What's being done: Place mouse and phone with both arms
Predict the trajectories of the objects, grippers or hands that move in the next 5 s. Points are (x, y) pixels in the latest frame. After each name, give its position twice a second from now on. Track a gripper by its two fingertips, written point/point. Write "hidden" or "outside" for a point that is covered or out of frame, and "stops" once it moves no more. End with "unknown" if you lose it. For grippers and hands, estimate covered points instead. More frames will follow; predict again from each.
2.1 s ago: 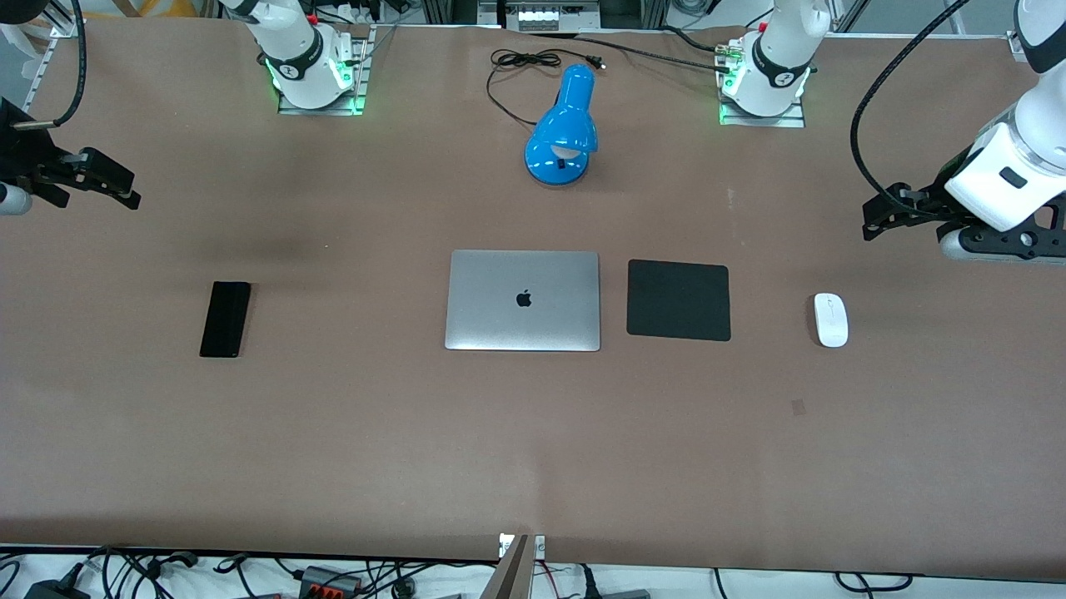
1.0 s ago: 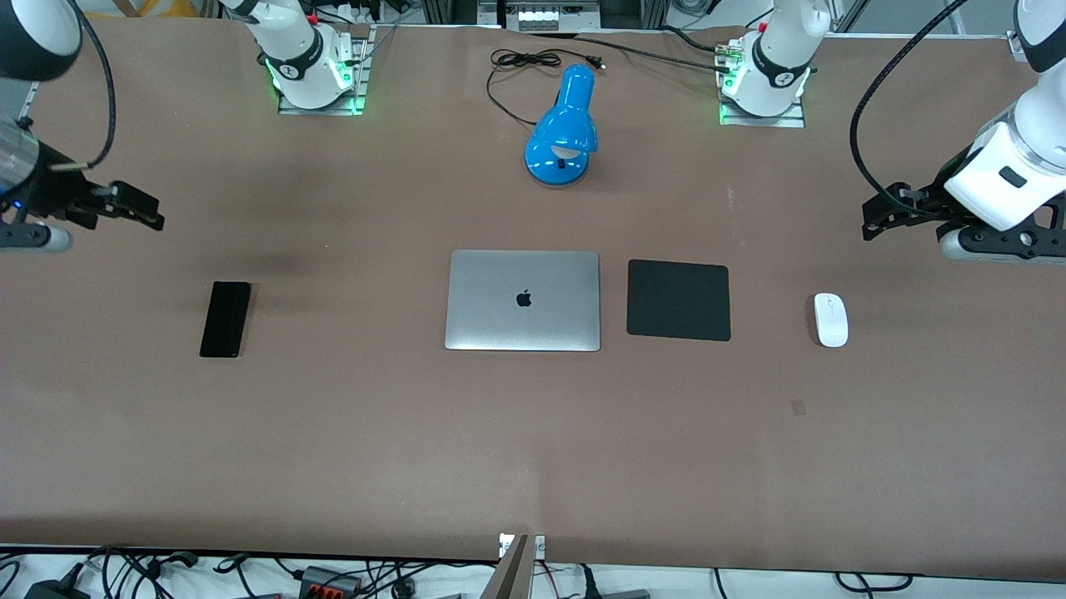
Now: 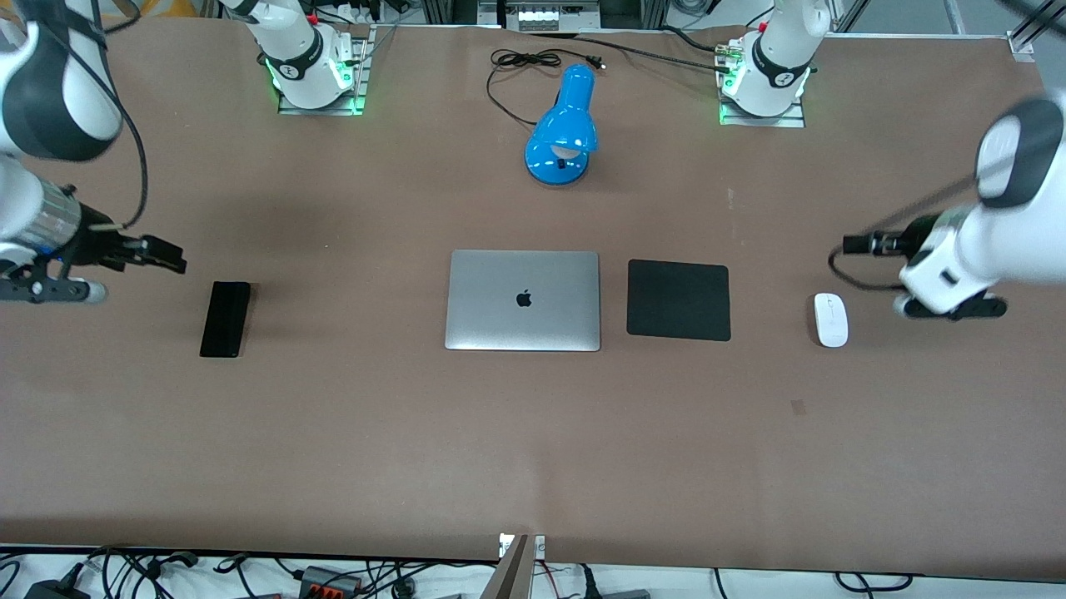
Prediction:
black phone: (225, 318) (225, 318) (225, 318) (225, 318) (225, 318) (225, 318) (225, 318) (225, 318) (238, 317) (262, 315) (286, 313)
white computer mouse: (829, 319) (829, 319) (829, 319) (829, 319) (831, 320) (831, 320) (776, 312) (721, 303) (693, 299) stops
robot's left gripper: (848, 246)/(904, 245) (851, 310)/(899, 310) (819, 317)/(863, 318) (808, 318)/(850, 320) (813, 324)/(841, 325) (821, 319)/(849, 324) (743, 302)/(772, 307) (686, 300)/(714, 304) (675, 301)/(701, 304) (669, 301)/(710, 303) (708, 298)/(755, 299)
robot's right gripper: (126, 267)/(181, 268) (162, 298)/(209, 302) (185, 315)/(229, 318) (195, 317)/(237, 321) (197, 316)/(238, 319) (199, 317)/(240, 320) (201, 318)/(242, 321) (207, 318)/(242, 321) (208, 319)/(241, 321) (196, 320)/(232, 320) (266, 319)/(303, 312)

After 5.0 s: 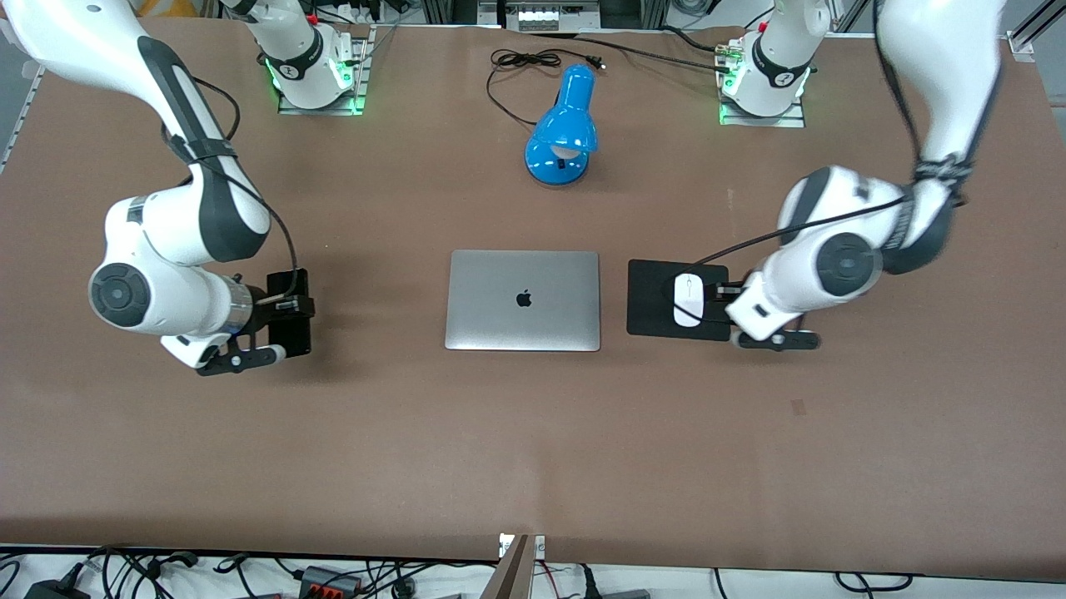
black phone: (288, 313) (323, 304) (377, 299) (405, 293) stops
robot's left gripper: (716, 297)/(764, 297) (835, 281)/(894, 283) (890, 245)/(949, 252) (887, 227)/(952, 235) (906, 218)/(969, 225) (927, 229)/(991, 233) (925, 226)/(989, 231) (927, 233)/(992, 237) stops
robot's right gripper: (270, 318)/(308, 311) (303, 308)/(340, 303) (358, 300)/(393, 301) (389, 291)/(422, 294) (387, 295)/(421, 295) (385, 297)/(423, 298) (347, 313)/(395, 315) (226, 309)/(287, 311) (66, 294)/(133, 298) (37, 271)/(107, 274) (71, 231)/(136, 233)

